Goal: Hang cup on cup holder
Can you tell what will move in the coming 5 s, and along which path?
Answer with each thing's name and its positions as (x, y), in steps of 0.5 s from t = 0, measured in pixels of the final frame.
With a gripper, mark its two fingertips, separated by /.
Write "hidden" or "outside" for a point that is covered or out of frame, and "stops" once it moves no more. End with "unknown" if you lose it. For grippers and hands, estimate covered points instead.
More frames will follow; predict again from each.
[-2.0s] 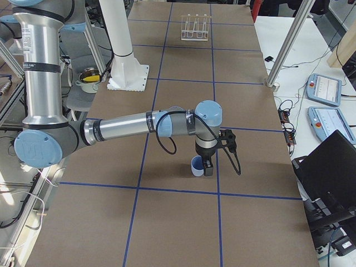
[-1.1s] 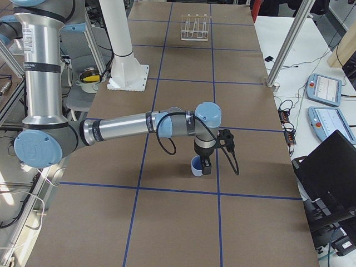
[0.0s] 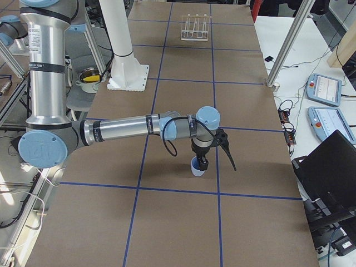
robot's left gripper: outside outside outside outside outside outside outside outside outside/(198, 1) (205, 3)/(202, 5) (208, 8)/(207, 9)
robot's right gripper: (195, 151)/(200, 168) (196, 158)/(200, 175) (201, 161)/(205, 178) (202, 160)/(204, 177) (200, 161)/(203, 178) (199, 165)/(200, 178) (198, 168)/(198, 169) (198, 145)/(198, 146) (202, 109)/(203, 109) (203, 78)/(203, 78) (200, 60)/(199, 61)

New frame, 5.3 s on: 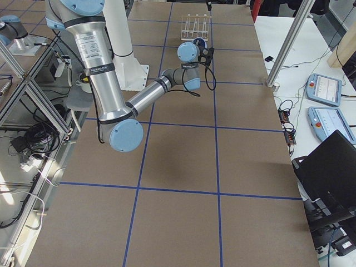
light blue cup: (199, 45) (194, 37) (190, 30) (185, 23) (182, 21) (180, 21) (178, 21) (178, 21) (178, 19) (178, 16) (180, 13)
robot's left gripper: (209, 12)/(209, 10) (204, 23)/(206, 17) (197, 27)/(202, 16) (190, 23)/(196, 9) (185, 22)/(191, 8) (179, 22)/(186, 8) (176, 24)/(183, 10) (175, 24)/(182, 11) (175, 23)/(181, 12) (175, 22)/(180, 12) (177, 17)/(182, 5)
robot's right gripper: (197, 53)/(197, 53) (191, 44)/(191, 45) (187, 35)/(186, 36) (182, 30)/(181, 30) (178, 26)/(178, 27) (177, 27)/(176, 28) (176, 26)/(175, 27) (175, 27)/(174, 27) (175, 25)/(174, 28) (177, 21)/(172, 35) (179, 26)/(174, 40)

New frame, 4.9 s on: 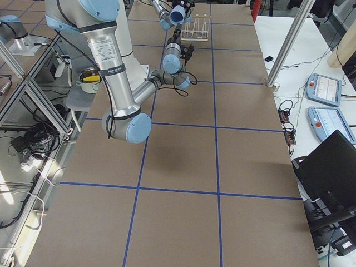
light blue cup: (177, 14) (194, 9) (205, 6) (213, 6) (217, 6) (216, 7) (211, 9) (207, 12) (206, 15) (206, 18) (205, 20)
robot's left gripper: (175, 18)/(181, 7) (192, 9)/outside (204, 9)/(206, 1) (214, 6)/(215, 2) (216, 2)/(215, 1) (214, 2)/(214, 4) (210, 2)/(210, 5) (206, 7)/(207, 10) (206, 9)/(206, 13) (204, 13)/(204, 17) (205, 15)/(205, 19)
robot's right gripper: (178, 25)/(173, 39) (187, 31)/(182, 46) (198, 48)/(196, 64) (210, 72)/(210, 89) (215, 93)/(217, 110) (216, 102)/(218, 120) (217, 116)/(221, 133) (216, 130)/(221, 147) (212, 134)/(219, 150) stops

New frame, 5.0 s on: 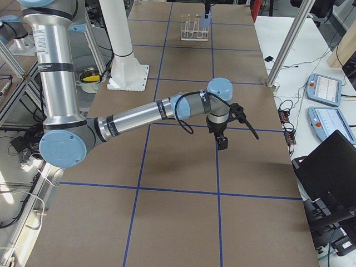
light blue cup: (205, 21) (205, 25) (205, 29) stops
robot's left gripper: (205, 15)/(205, 19) (204, 18)/(204, 22) (204, 19)/(204, 23) (201, 18)/(202, 22) (207, 2)/(205, 6) outside stops
robot's right gripper: (211, 133)/(220, 148) (211, 132)/(220, 148) (211, 132)/(220, 147) (211, 132)/(220, 147) (212, 131)/(220, 146) (212, 133)/(221, 148) (212, 137)/(220, 152) (211, 135)/(219, 151) (209, 131)/(217, 147) (205, 136)/(213, 152) (202, 143)/(208, 160)

